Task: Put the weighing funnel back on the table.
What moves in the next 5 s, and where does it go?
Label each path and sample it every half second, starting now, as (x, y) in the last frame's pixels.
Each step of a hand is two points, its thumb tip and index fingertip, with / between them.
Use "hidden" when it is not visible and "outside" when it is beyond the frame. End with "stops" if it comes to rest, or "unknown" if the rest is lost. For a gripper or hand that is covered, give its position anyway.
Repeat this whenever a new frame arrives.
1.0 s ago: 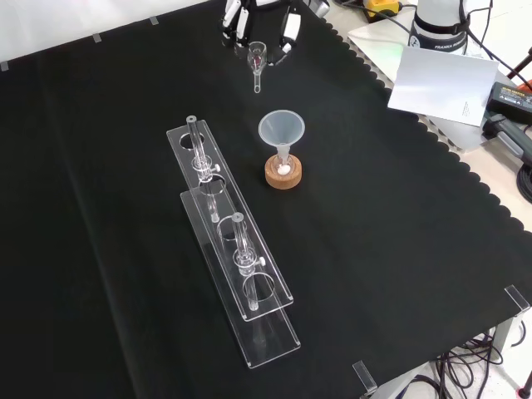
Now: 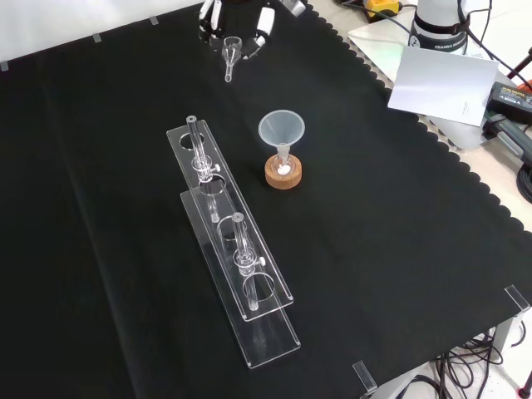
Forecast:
glass weighing funnel: (231, 56) (213, 66) (195, 76) (180, 98) (179, 121) (184, 133) (188, 141) (189, 146) stops
five-fingered robot hand: (245, 57)/(216, 48) (227, 67)/(198, 59) (209, 76)/(181, 69) (194, 98)/(166, 92) (193, 120)/(165, 117) (198, 130)/(170, 129) (201, 137)/(174, 136) (202, 140)/(175, 140) stops

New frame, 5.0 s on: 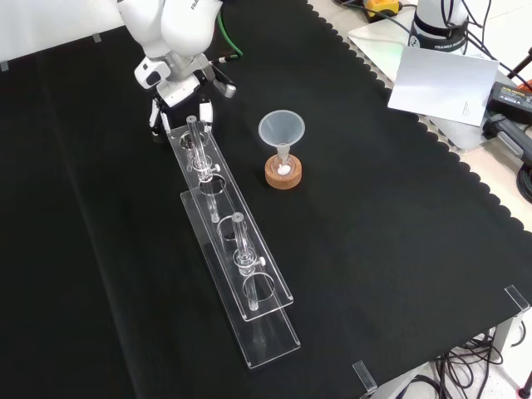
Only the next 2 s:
five-fingered robot hand: (201, 144)/(174, 144) (202, 145)/(175, 146) (203, 141)/(158, 145) (209, 131)/(158, 131) (215, 110)/(162, 105)

